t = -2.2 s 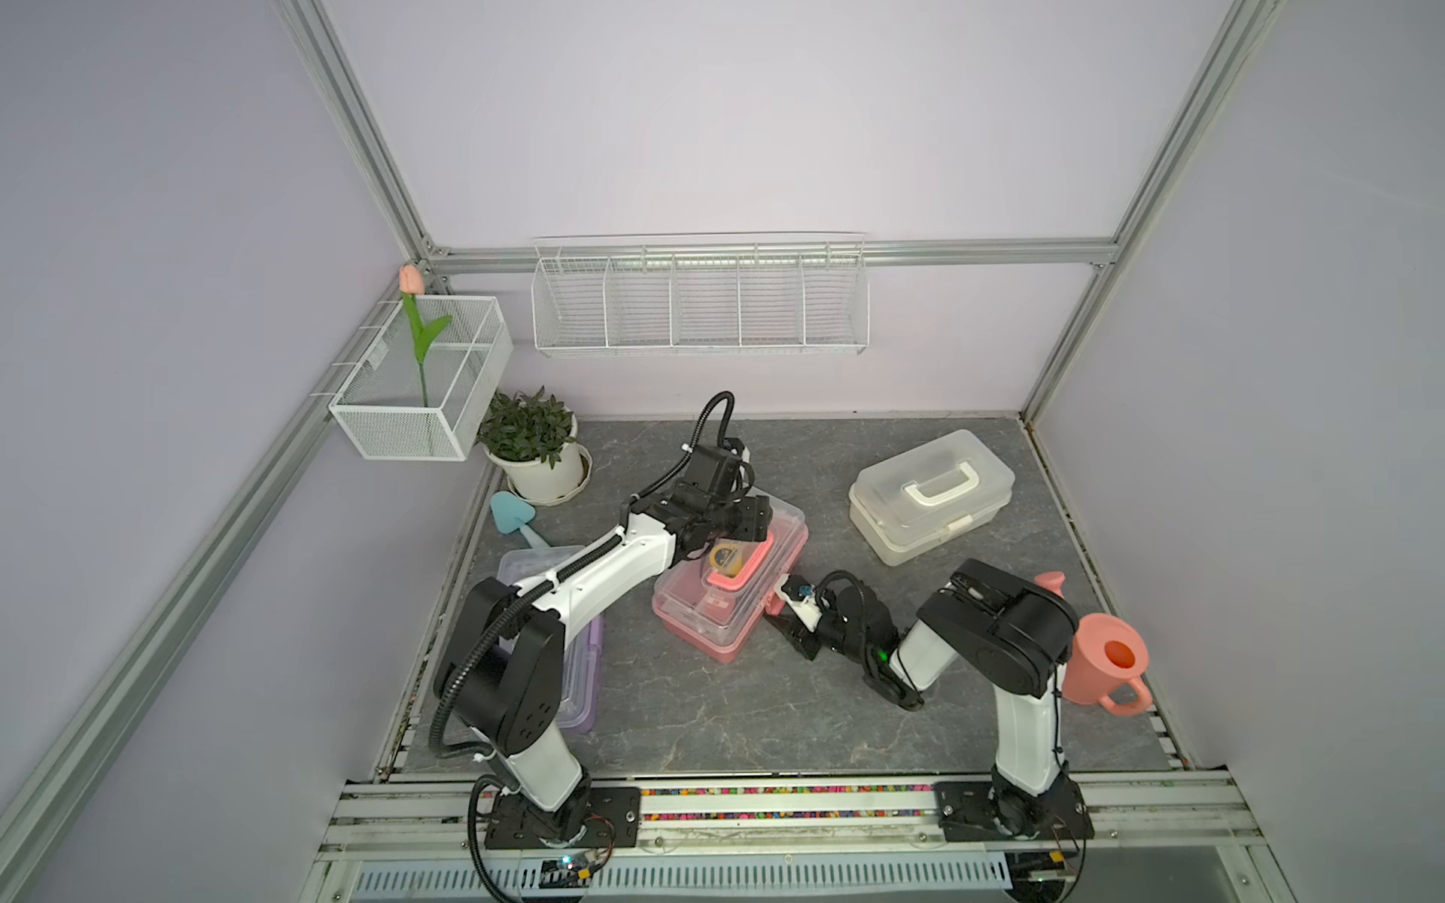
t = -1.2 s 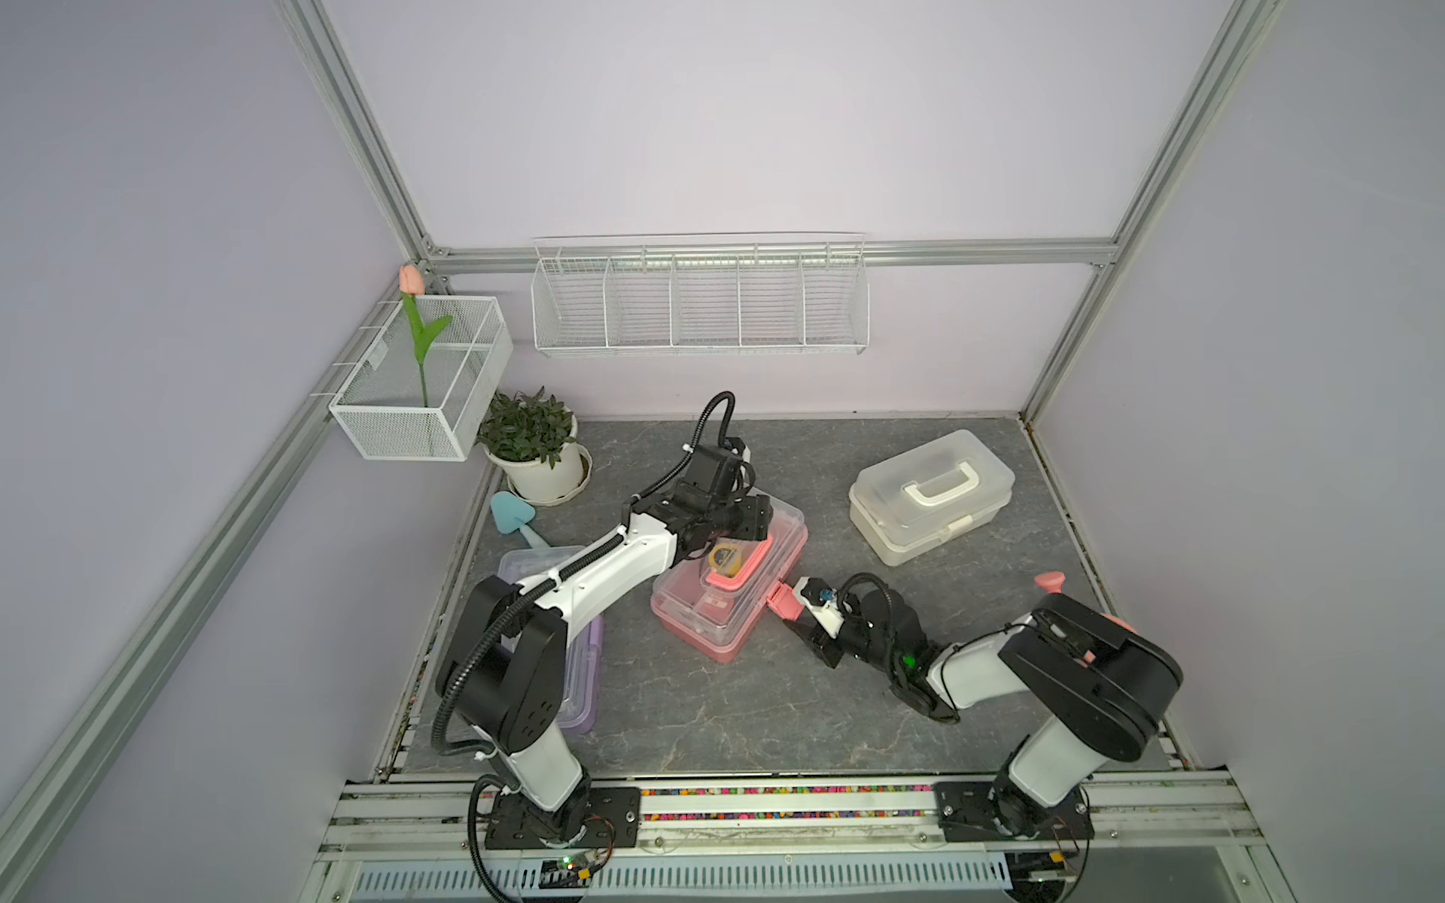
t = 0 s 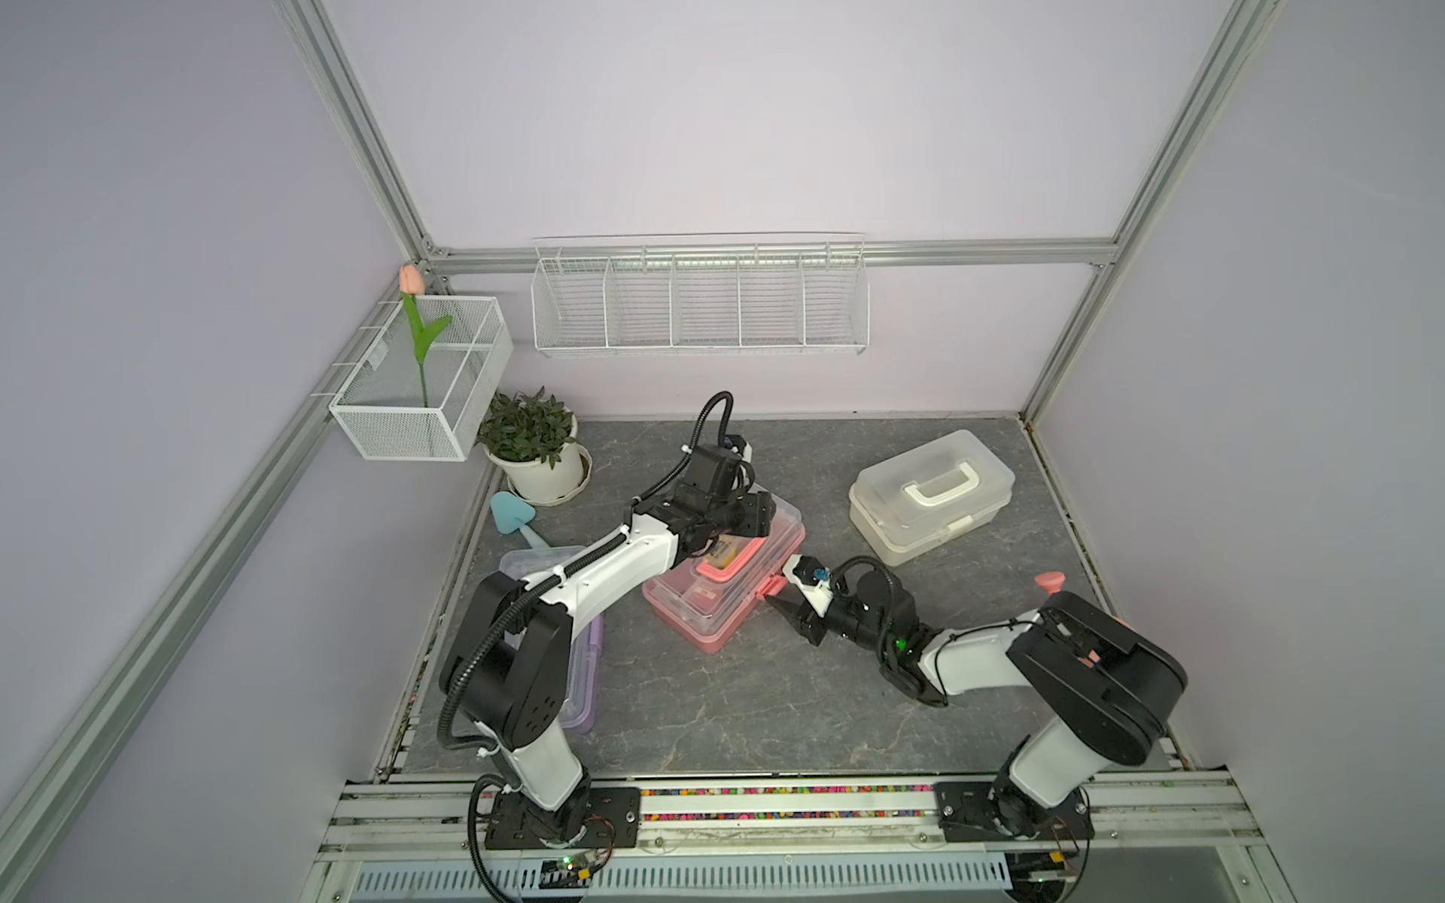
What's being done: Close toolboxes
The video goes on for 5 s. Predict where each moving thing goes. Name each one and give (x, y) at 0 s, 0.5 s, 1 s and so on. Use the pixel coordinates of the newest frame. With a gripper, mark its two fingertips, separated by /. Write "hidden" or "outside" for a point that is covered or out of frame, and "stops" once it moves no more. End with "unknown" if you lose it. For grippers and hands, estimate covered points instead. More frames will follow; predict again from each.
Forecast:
pink toolbox with clear lid: (722, 569) (722, 560) (722, 555) (720, 549) (716, 547) stops
robot's left gripper: (738, 508)/(775, 512) (740, 508)/(777, 512) (745, 513)/(780, 517) (733, 524)/(769, 526) (649, 503)/(691, 493) (659, 501)/(697, 492) (670, 505)/(703, 497) (677, 500)/(709, 492) (706, 507)/(736, 501) (697, 507)/(730, 499) (687, 500)/(721, 491)
robot's right gripper: (767, 594)/(782, 571) (751, 581)/(766, 558) (741, 576)/(761, 550) (740, 571)/(761, 547) (742, 570)/(762, 547) (737, 566)/(757, 545) (736, 559)/(756, 540) (736, 556)/(756, 538) (733, 560)/(762, 535) (750, 565)/(779, 540) (747, 594)/(773, 566)

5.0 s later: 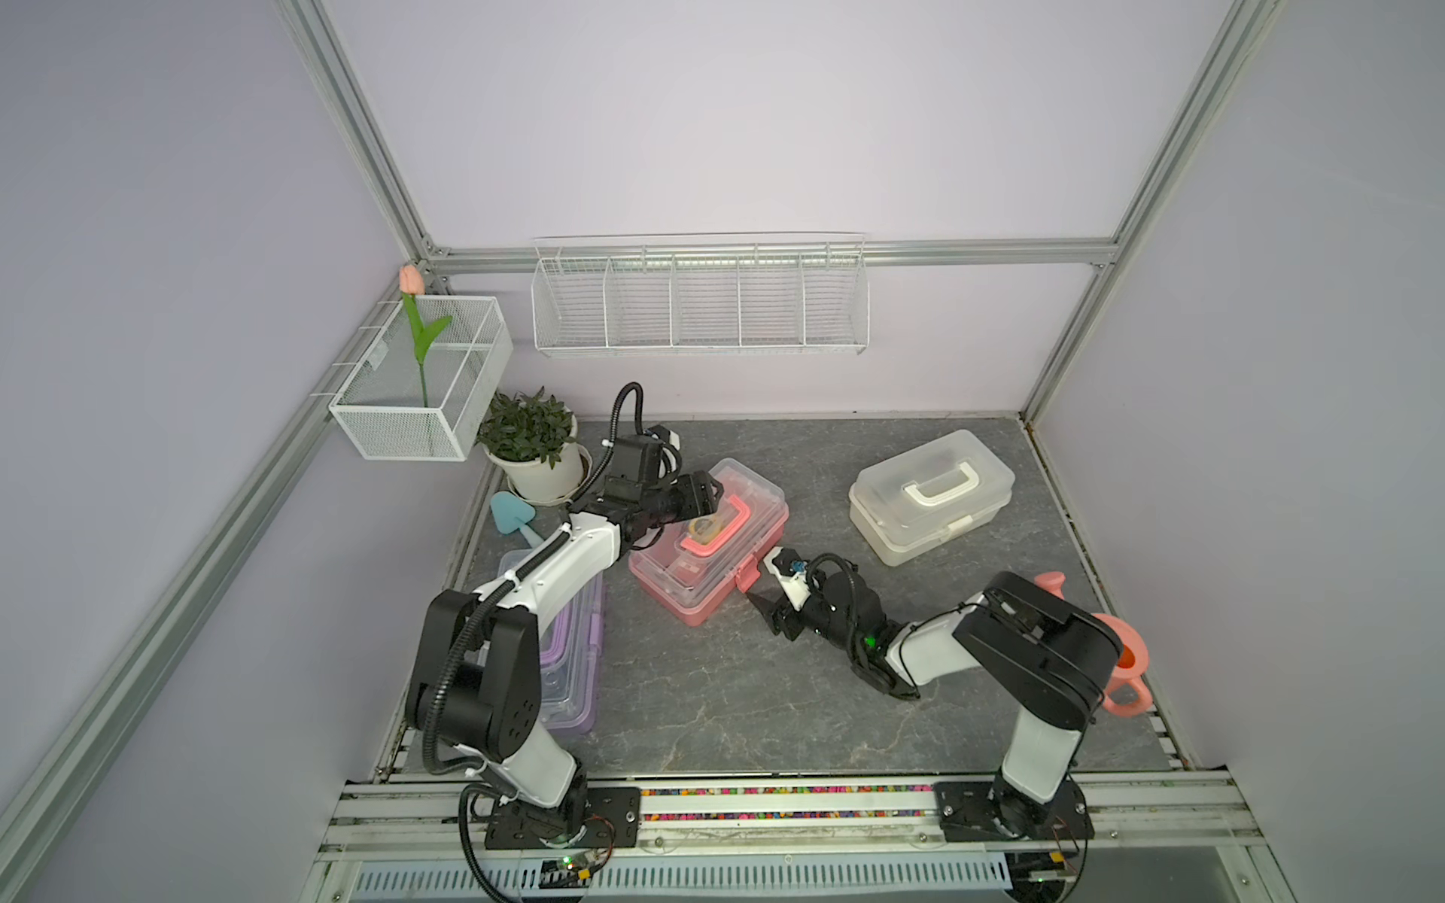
robot's left gripper: (687, 500)/(721, 491) (689, 495)/(723, 487) (691, 494)/(724, 486) (688, 499)/(720, 491) (700, 536)/(729, 530) (734, 620)/(736, 620) (733, 606)/(734, 606) (718, 611)/(720, 611) stops

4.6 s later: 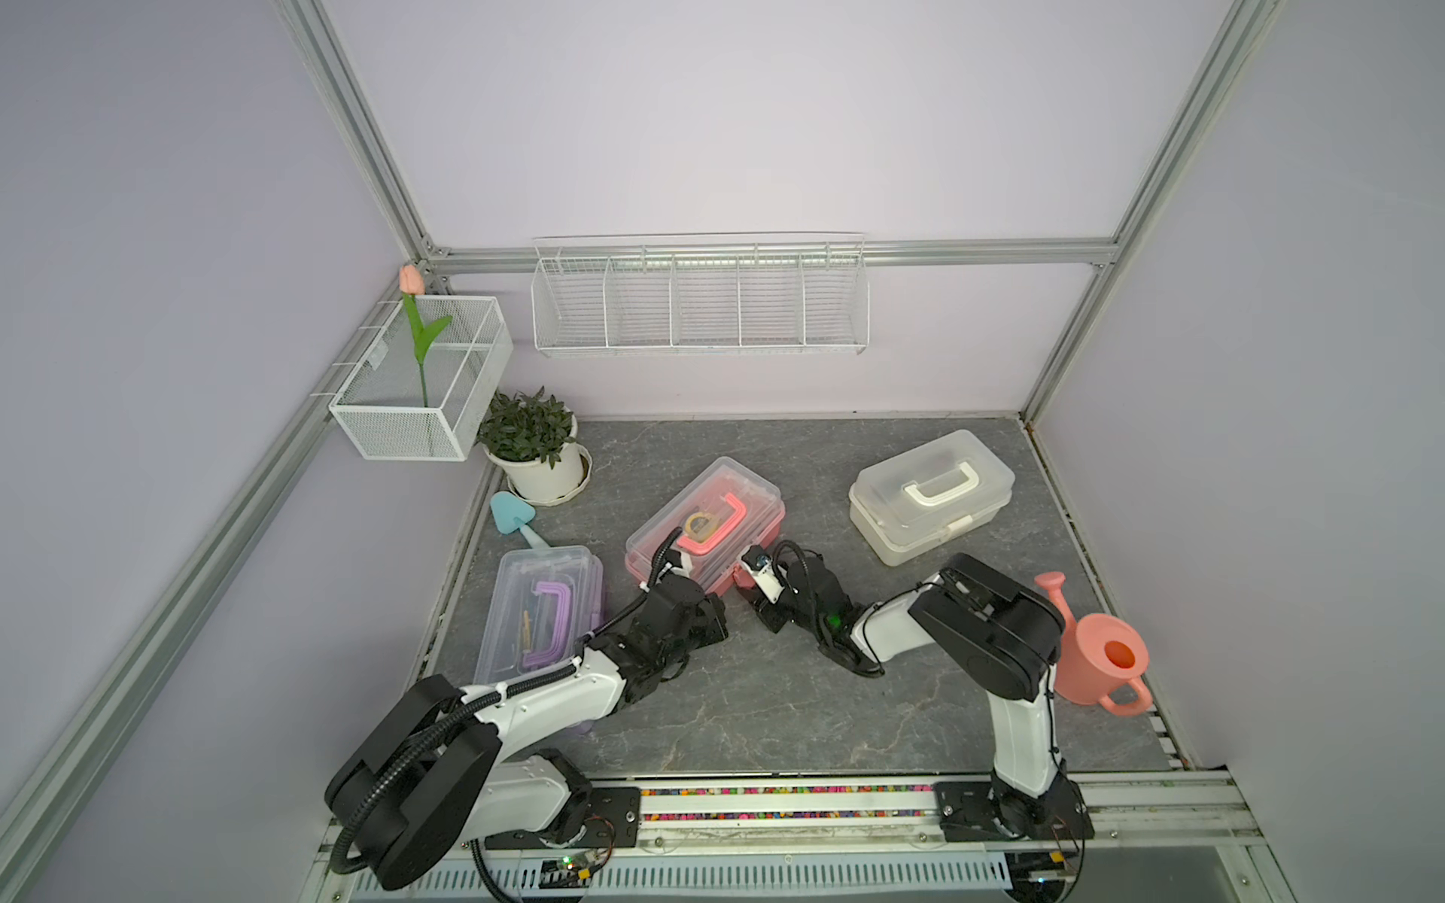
robot's left gripper: (720, 607)/(721, 606) (720, 598)/(721, 597) (696, 507)/(697, 506) (637, 468)/(676, 451) (667, 466)/(703, 455) (686, 476)/(710, 469) stops
robot's right gripper: (740, 589)/(756, 570) (748, 590)/(764, 570) (750, 575)/(759, 565) (736, 595)/(766, 561) (725, 584)/(759, 551) (724, 581)/(750, 555) (738, 584)/(755, 566) (745, 584)/(762, 566) (738, 576)/(758, 558) (726, 547)/(748, 531) (745, 538)/(767, 525)

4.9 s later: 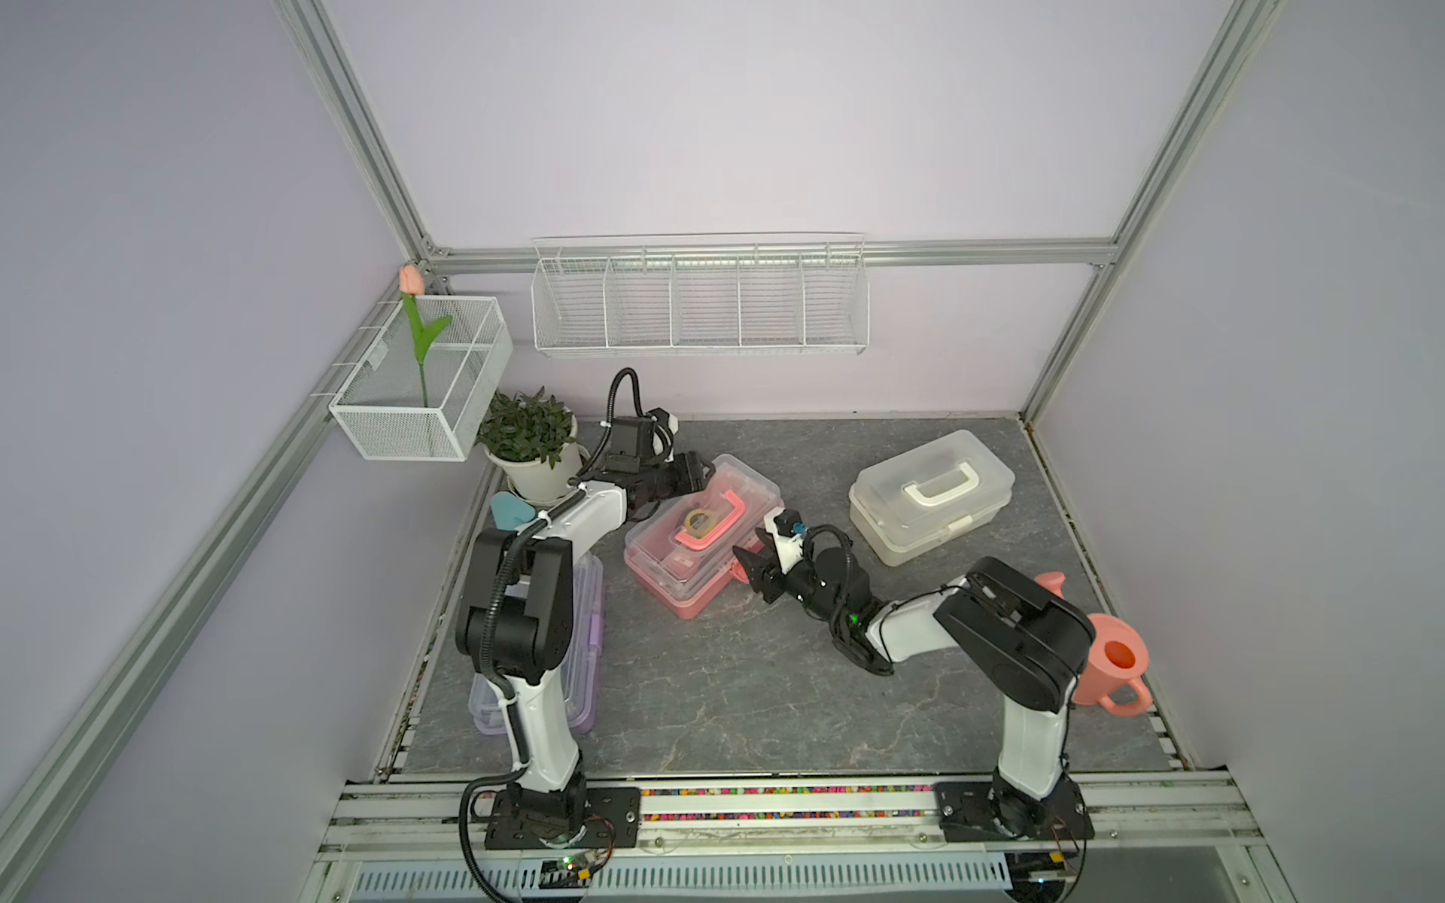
pink toolbox with clear lid: (704, 535) (706, 540) (707, 544) (709, 549) (709, 549) (709, 549) (711, 550) (718, 552) (725, 555) (738, 569) (811, 591)
robot's left gripper: (692, 478)/(716, 472) (689, 491)/(717, 483) (688, 500)/(715, 491) (689, 501)/(715, 492) (689, 501)/(715, 493) (690, 501)/(716, 493) (688, 502)/(714, 494) (686, 500)/(711, 492) (692, 522)/(723, 510) (696, 559)/(726, 545) (768, 570)/(795, 556)
robot's right gripper: (735, 547)/(757, 531) (786, 555)/(803, 550) (777, 585)/(791, 580) (760, 577)/(774, 572) (754, 568)/(767, 563) (752, 570)/(768, 565) (744, 572)/(756, 571) (741, 569)/(754, 568) (796, 540)/(826, 536) (905, 527)/(958, 525) (955, 559)/(1012, 566)

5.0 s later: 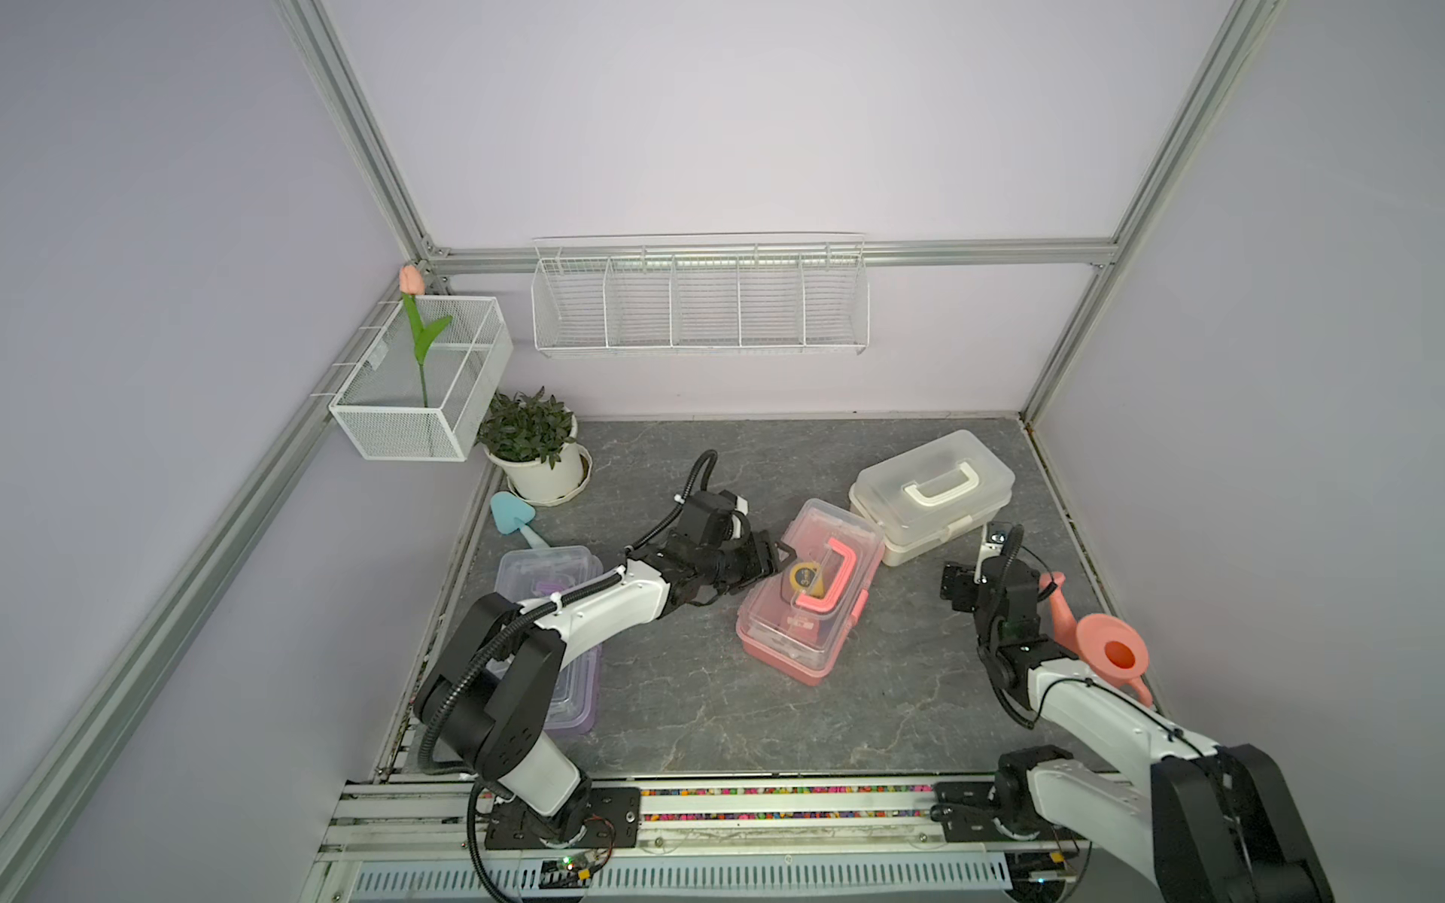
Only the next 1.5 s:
robot's left gripper: (768, 570)/(795, 556) (670, 527)/(710, 516) (567, 526)/(611, 519) (538, 514)/(582, 502)

